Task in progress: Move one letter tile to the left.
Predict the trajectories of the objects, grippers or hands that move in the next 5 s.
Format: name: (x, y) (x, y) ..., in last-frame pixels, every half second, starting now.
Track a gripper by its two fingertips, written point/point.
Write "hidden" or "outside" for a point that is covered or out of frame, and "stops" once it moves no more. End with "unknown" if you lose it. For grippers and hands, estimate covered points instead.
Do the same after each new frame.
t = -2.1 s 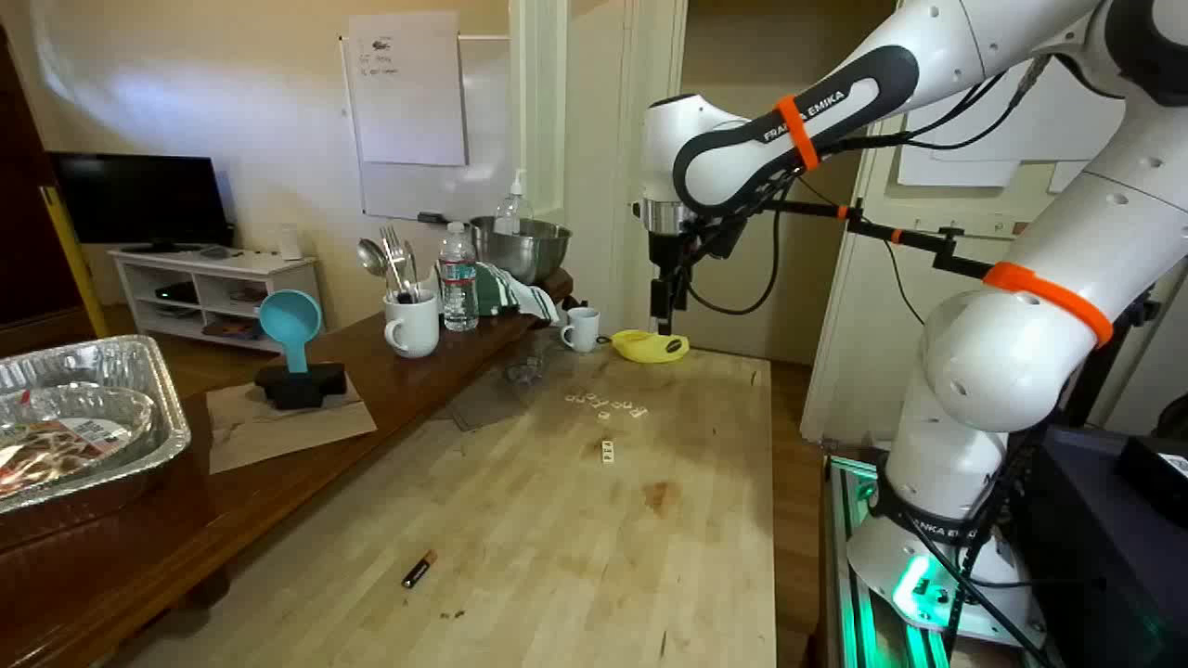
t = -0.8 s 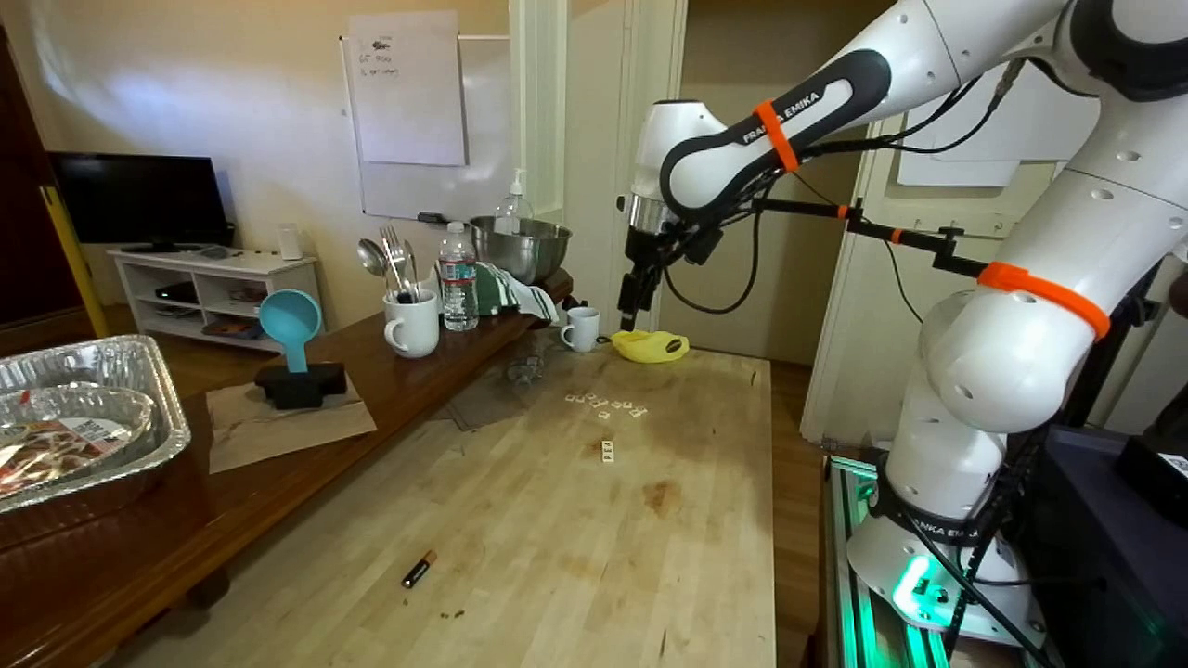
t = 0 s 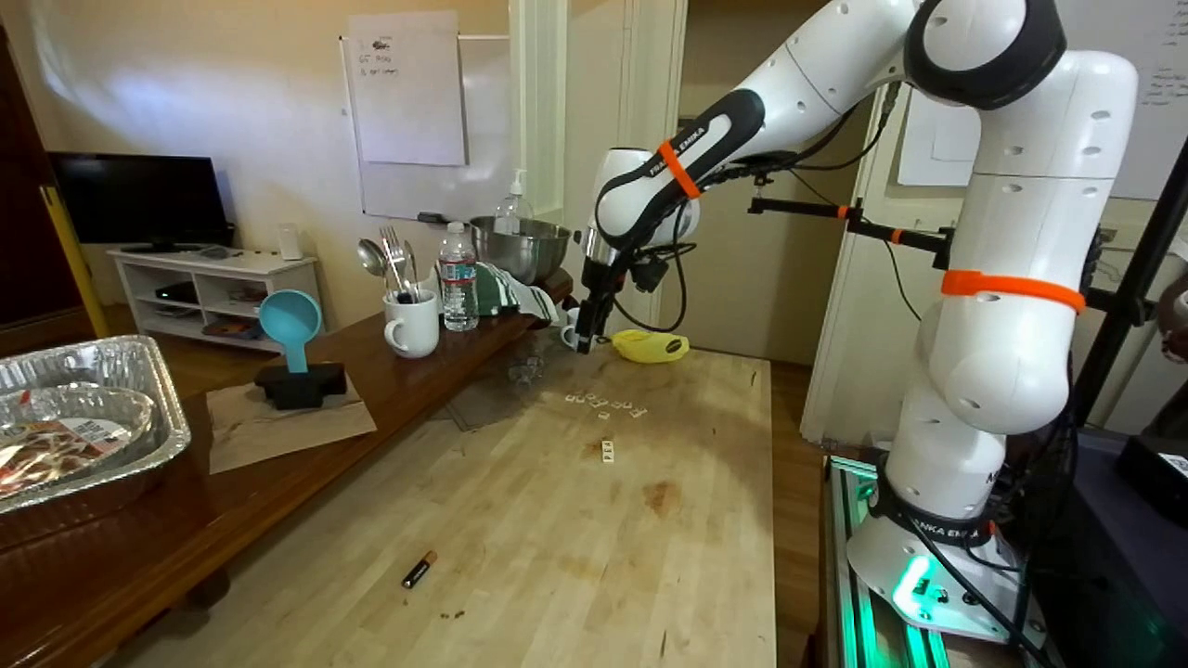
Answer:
gripper: (597, 335)/(585, 353) (588, 343)/(576, 362) (584, 346)/(576, 366) (579, 358)/(576, 379) (573, 369)/(570, 390) (568, 372)/(560, 388) (569, 380)/(565, 384) (570, 383)/(570, 383) (569, 389)/(569, 389) stops

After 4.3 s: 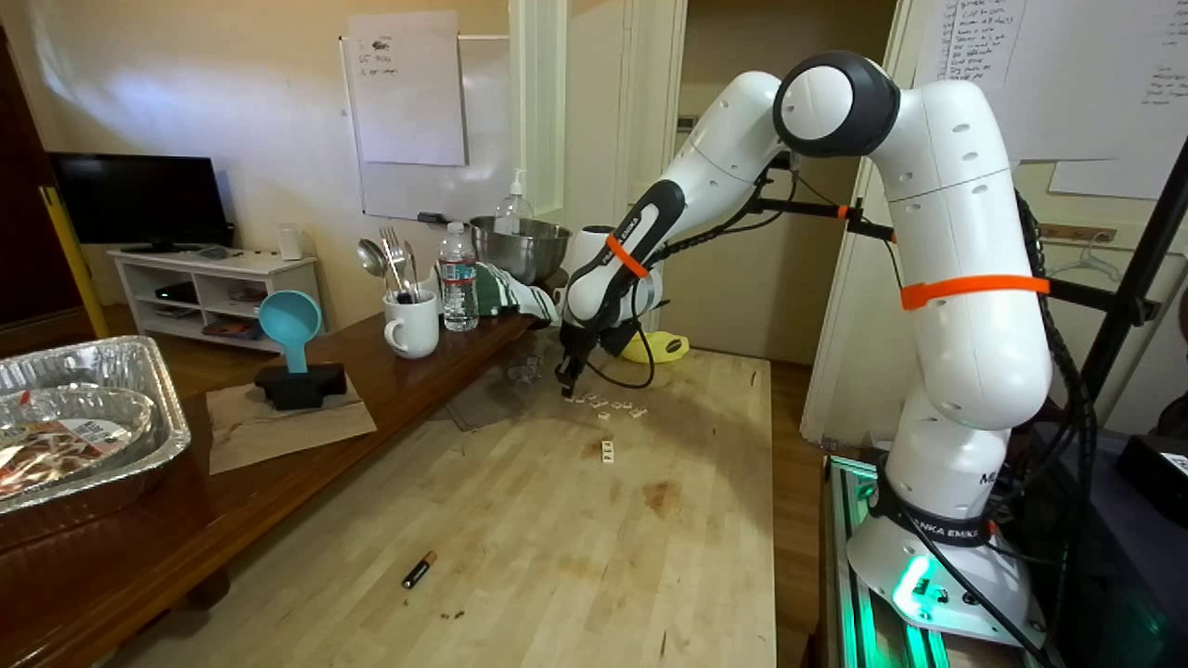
cream letter tile: (570, 397) (570, 397) (570, 397) (570, 397) (571, 399) (571, 400) (573, 402) (576, 406) (581, 412) (588, 419) (596, 425)
gripper: (567, 395)/(567, 395) (568, 395)/(567, 395) (569, 393)/(569, 393) (565, 393)/(565, 393) (564, 393)/(564, 393) (567, 394)/(567, 394) (570, 396)/(570, 396) (572, 400)/(572, 400) (579, 408)/(579, 408) (590, 414)/(589, 414) (600, 421)/(600, 421)

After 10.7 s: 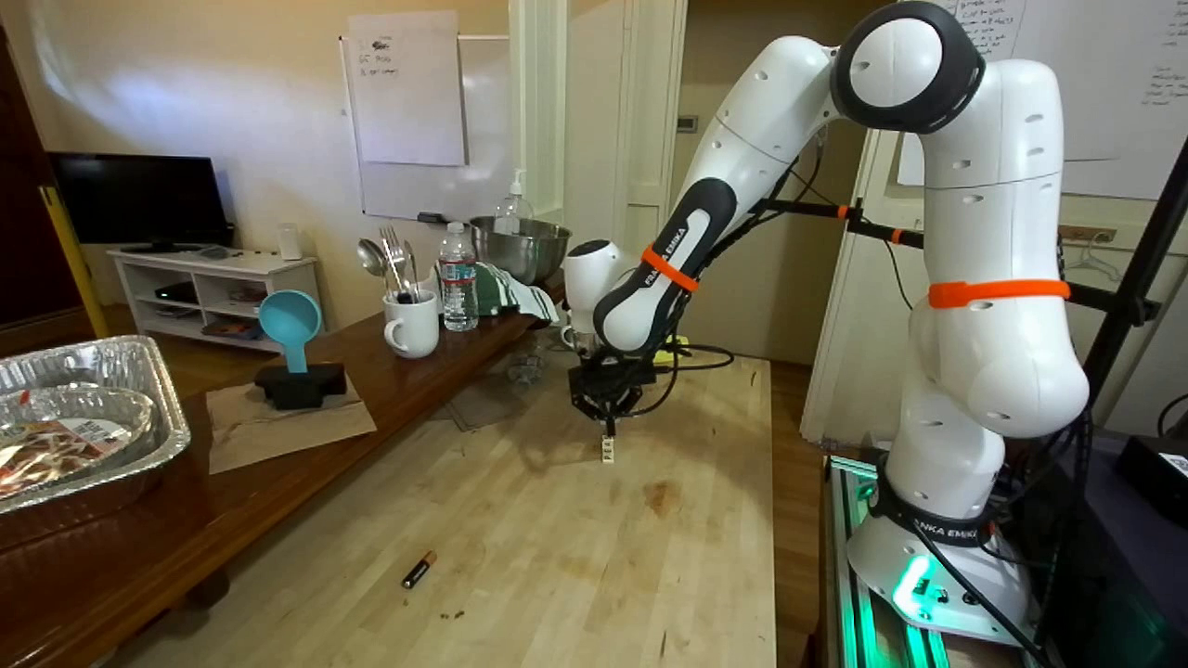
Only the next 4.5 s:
gripper: (612, 432)/(611, 432) (609, 435)/(609, 435) (609, 435)/(609, 435) (609, 435)/(608, 435) (606, 432)/(606, 432) (599, 431)/(598, 431) (586, 422)/(580, 425) (591, 410)/(571, 427) (596, 403)/(585, 432) (600, 402)/(600, 430)

